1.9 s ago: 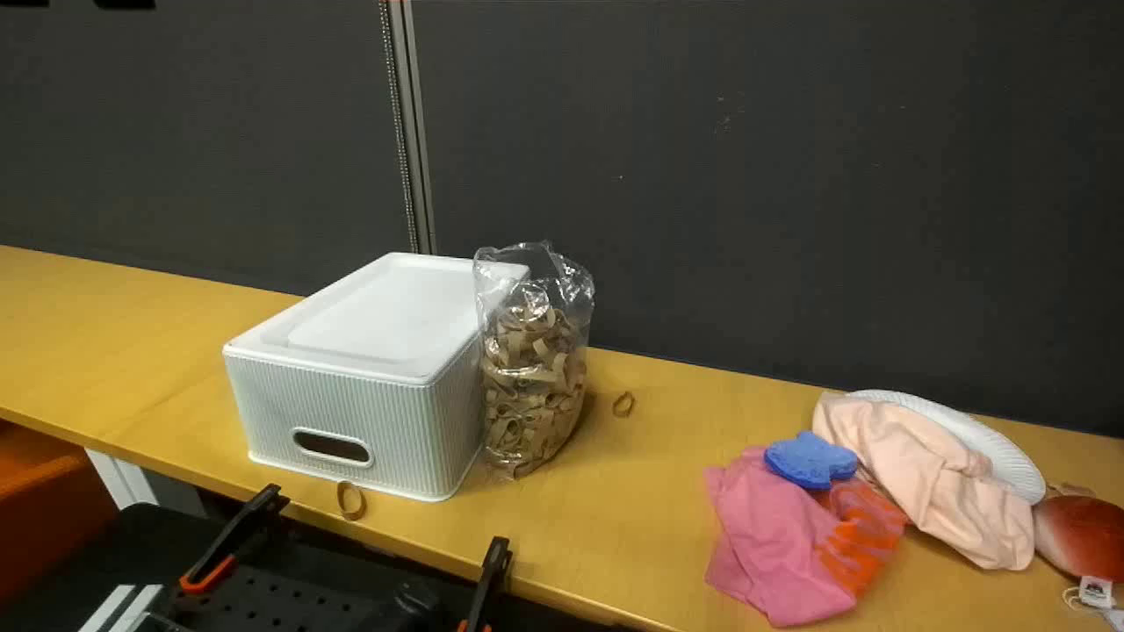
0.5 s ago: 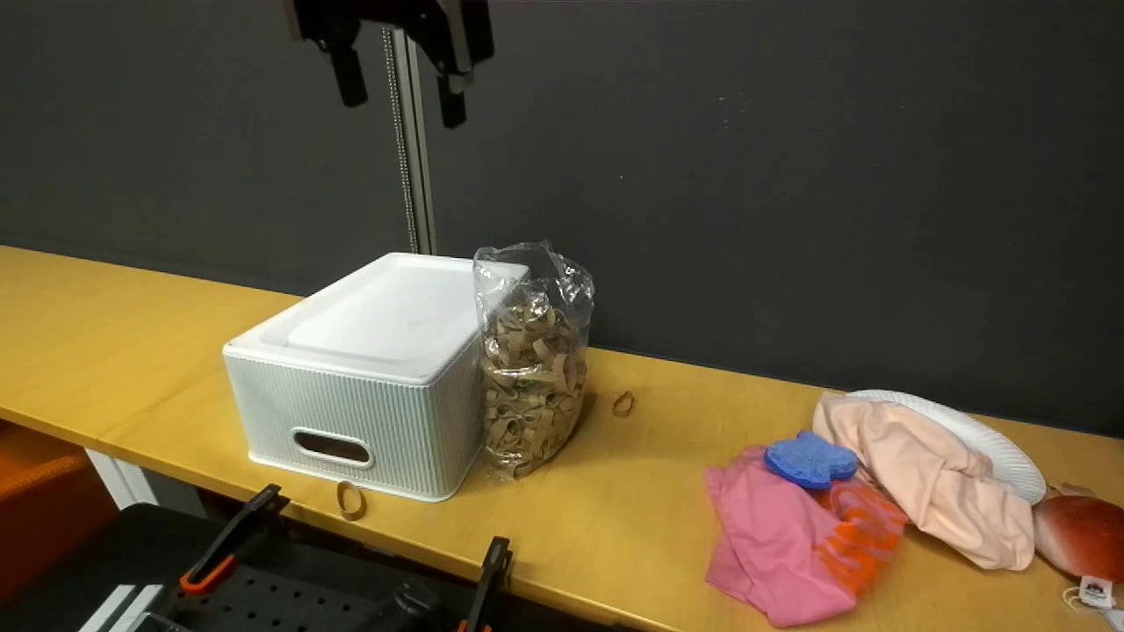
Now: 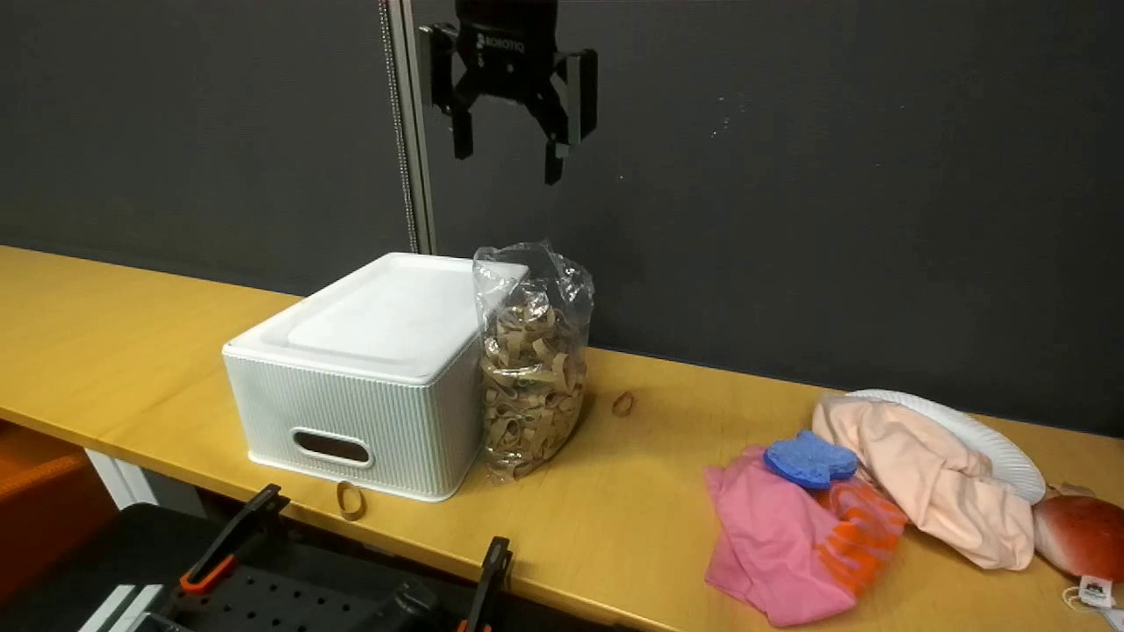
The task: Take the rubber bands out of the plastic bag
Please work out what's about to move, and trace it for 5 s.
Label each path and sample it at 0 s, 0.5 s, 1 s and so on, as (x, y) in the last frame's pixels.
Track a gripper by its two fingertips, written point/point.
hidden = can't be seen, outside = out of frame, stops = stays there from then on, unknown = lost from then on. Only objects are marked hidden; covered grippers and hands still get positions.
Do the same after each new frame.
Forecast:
gripper: (553, 182)/(471, 161) (548, 228)/(498, 212) (527, 234)/(520, 232) (521, 261)/(520, 261) (526, 285)/(526, 285) (530, 308)/(529, 307) (530, 294)/(529, 294) (533, 309)/(521, 305) (551, 311)/(505, 297) (542, 338)/(498, 323) (565, 359)/(513, 345)

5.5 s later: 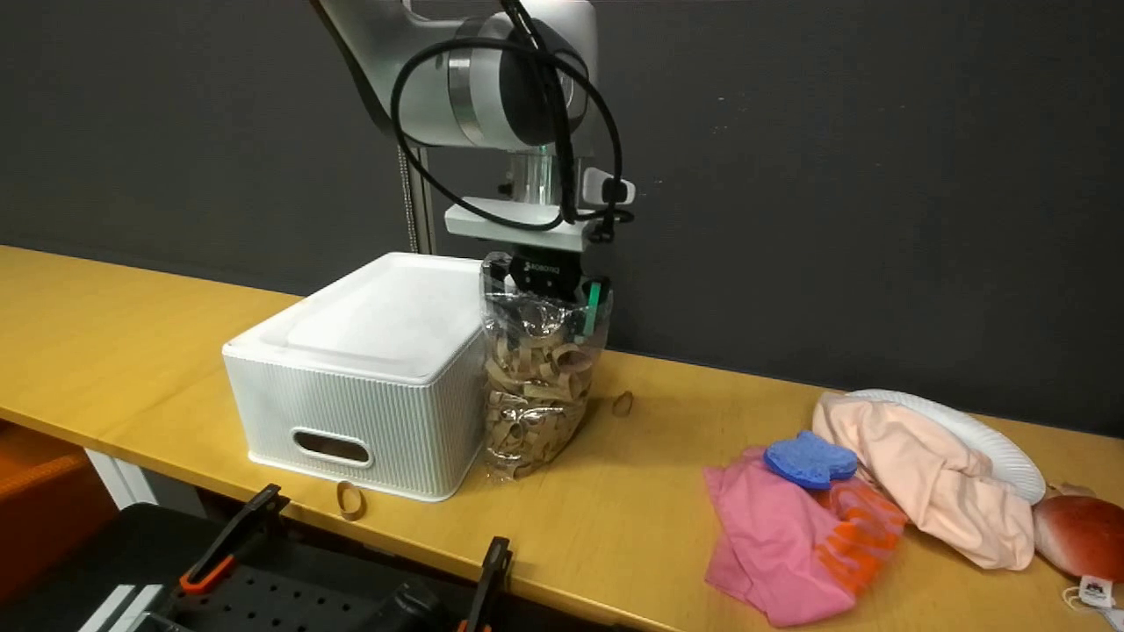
small clump of tan rubber bands: (541, 346) (538, 357) (536, 369) (539, 320) (543, 244) (512, 195) (479, 186) (445, 214) (423, 246) (423, 268) (426, 283)
gripper: (572, 362)/(518, 351) (562, 381)/(522, 376) (545, 382)/(538, 381) (551, 328)/(544, 327) (559, 244)/(551, 244) (534, 188)/(527, 188) (491, 171)/(484, 172) (463, 223)/(457, 223) (434, 248)/(427, 248) (442, 255)/(413, 254) (458, 227)/(399, 225)

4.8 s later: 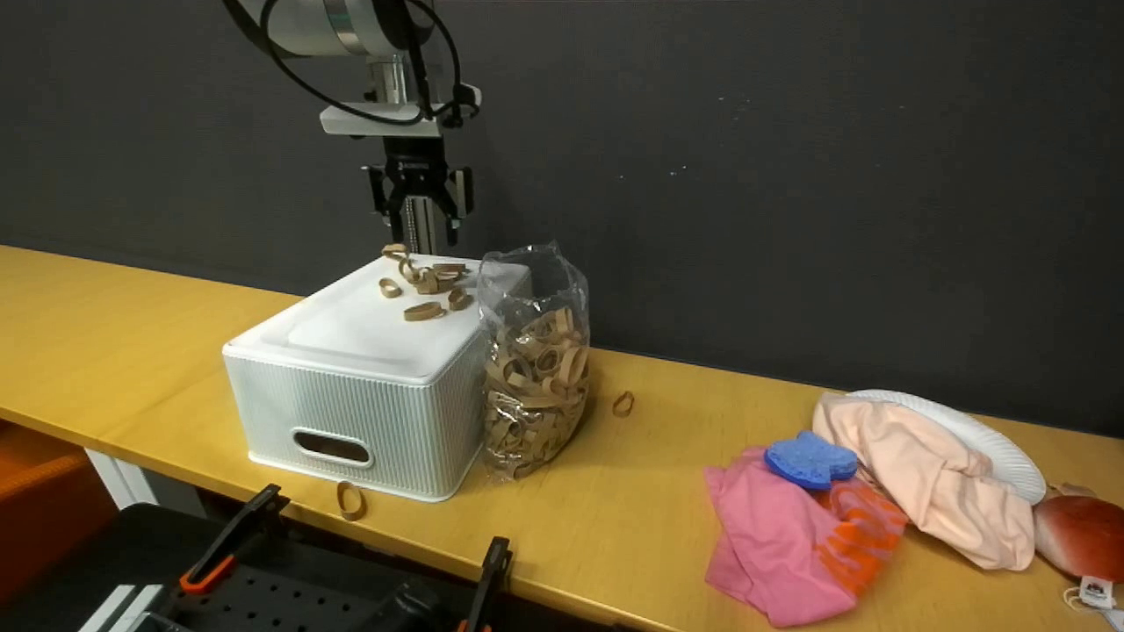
gripper: (451, 245)/(403, 243) (466, 177)/(402, 177) (501, 117)/(425, 120) (531, 155)/(452, 154) (532, 159)/(454, 158) (539, 193)/(468, 191) (535, 238)/(484, 235) (522, 253)/(510, 252) (527, 289)/(526, 289) (544, 335)/(544, 335) (543, 365)/(542, 365)

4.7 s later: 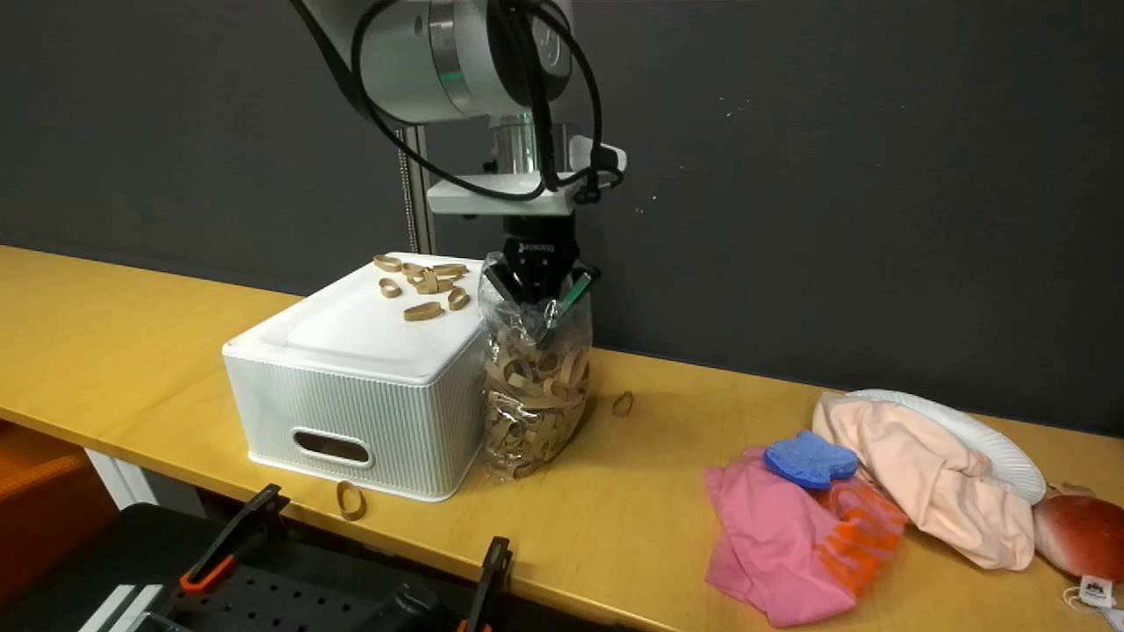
large clump of tan rubber bands: (541, 358) (539, 366) (538, 367) (538, 367) (535, 372) (534, 381) (541, 378) (551, 369) (556, 341) (560, 308) (554, 278)
gripper: (548, 348)/(548, 348) (541, 365)/(541, 365) (555, 355)/(526, 352) (567, 346)/(515, 341) (560, 358)/(514, 354) (557, 384)/(511, 380) (547, 385)/(537, 384) (562, 370)/(556, 370) (569, 336)/(563, 336) (570, 303)/(564, 302) (561, 274)/(554, 274)

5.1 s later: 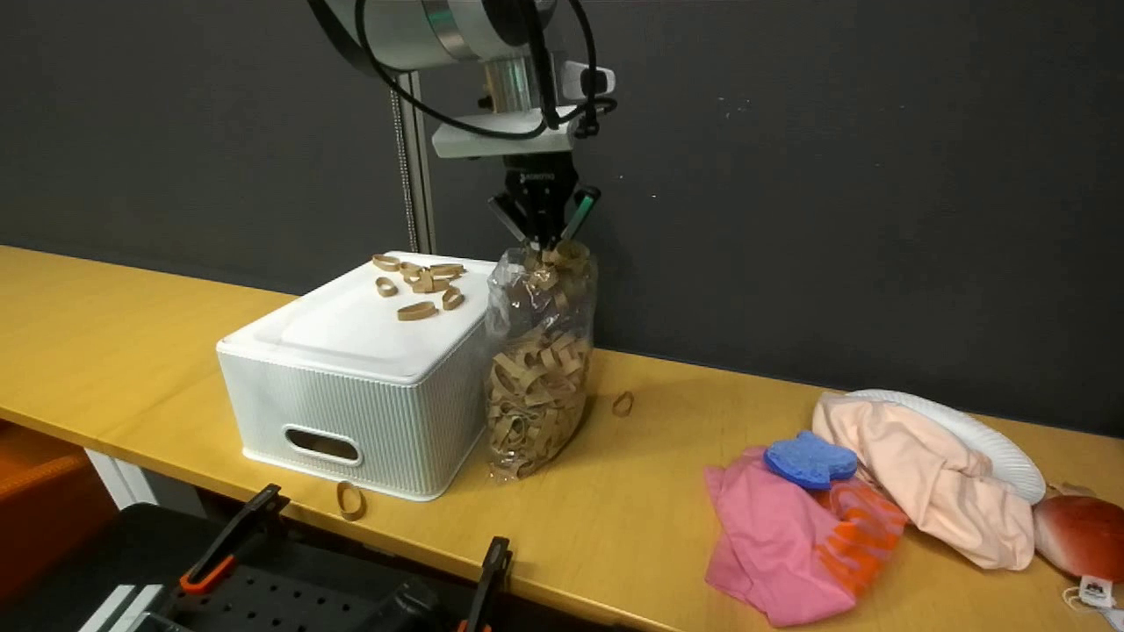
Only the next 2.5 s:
large clump of tan rubber bands: (553, 274) (531, 231) (494, 191) (445, 202) (412, 231) (404, 267)
gripper: (559, 268)/(553, 268) (541, 224)/(534, 224) (505, 194)/(499, 195) (453, 204)/(447, 205) (426, 232)/(420, 233) (417, 268)/(409, 269)

